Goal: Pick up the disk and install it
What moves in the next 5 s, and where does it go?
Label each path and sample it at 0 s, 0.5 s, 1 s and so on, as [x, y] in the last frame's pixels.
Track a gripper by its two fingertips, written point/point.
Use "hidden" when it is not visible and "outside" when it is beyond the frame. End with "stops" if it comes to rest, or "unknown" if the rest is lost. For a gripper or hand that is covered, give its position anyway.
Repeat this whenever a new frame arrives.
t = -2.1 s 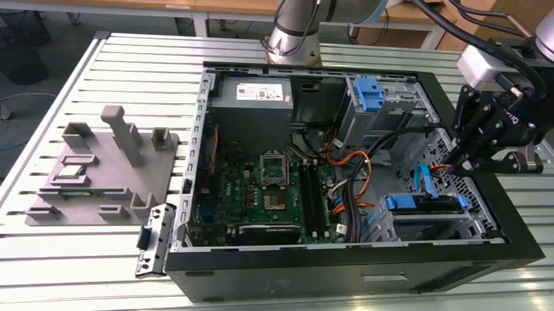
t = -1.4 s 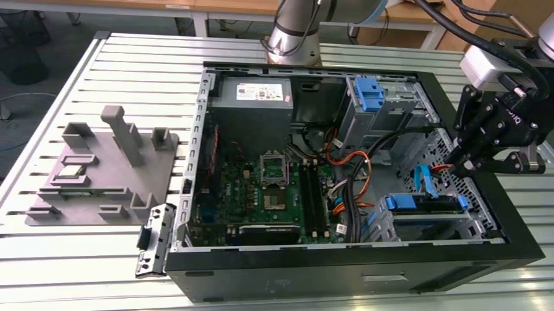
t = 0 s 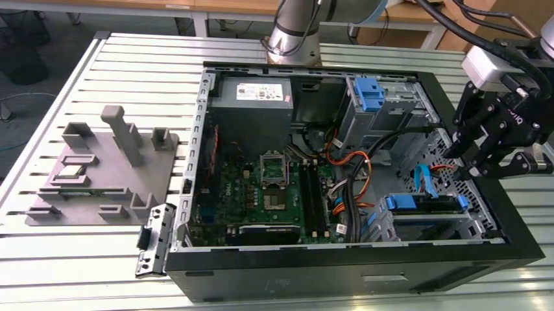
black power connector with orange wires: [461, 168] [461, 168] [461, 168] [461, 168] [459, 171] [457, 174] stops
gripper: [450, 157]/[460, 177] [454, 158]/[463, 178] [454, 160]/[464, 180] [455, 162]/[465, 182] [457, 167]/[467, 188] [455, 169]/[464, 189] stops

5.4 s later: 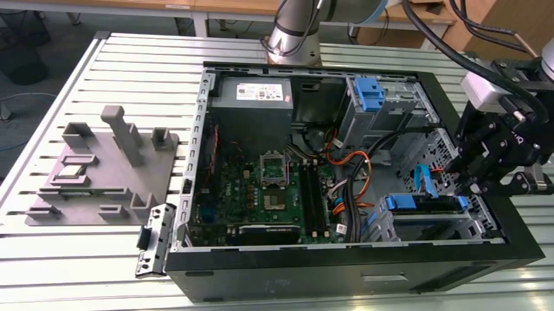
black power connector with orange wires: [453, 175] [453, 176] [452, 177] [451, 178] [450, 179] [449, 180] [448, 183] [446, 186] [444, 187] stops
gripper: [452, 171]/[461, 193] [452, 171]/[461, 193] [454, 177]/[458, 187] [455, 180]/[457, 184] [455, 180]/[457, 184] [450, 180]/[452, 184] [448, 183]/[450, 187] [447, 186]/[448, 190] [444, 189]/[445, 193] stops

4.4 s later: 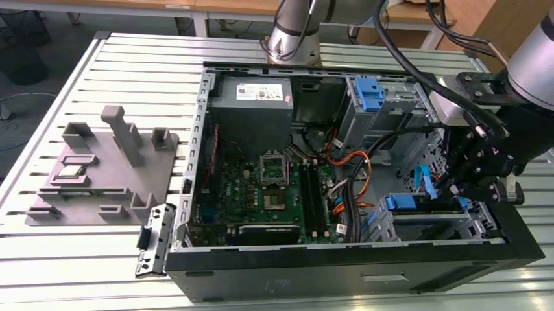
gripper: [441, 189]/[443, 193] [440, 189]/[441, 193] [440, 190]/[441, 194] [440, 190]/[441, 194] [439, 188]/[442, 195] [439, 188]/[443, 196] [443, 187]/[446, 196] [446, 187]/[450, 196] stops

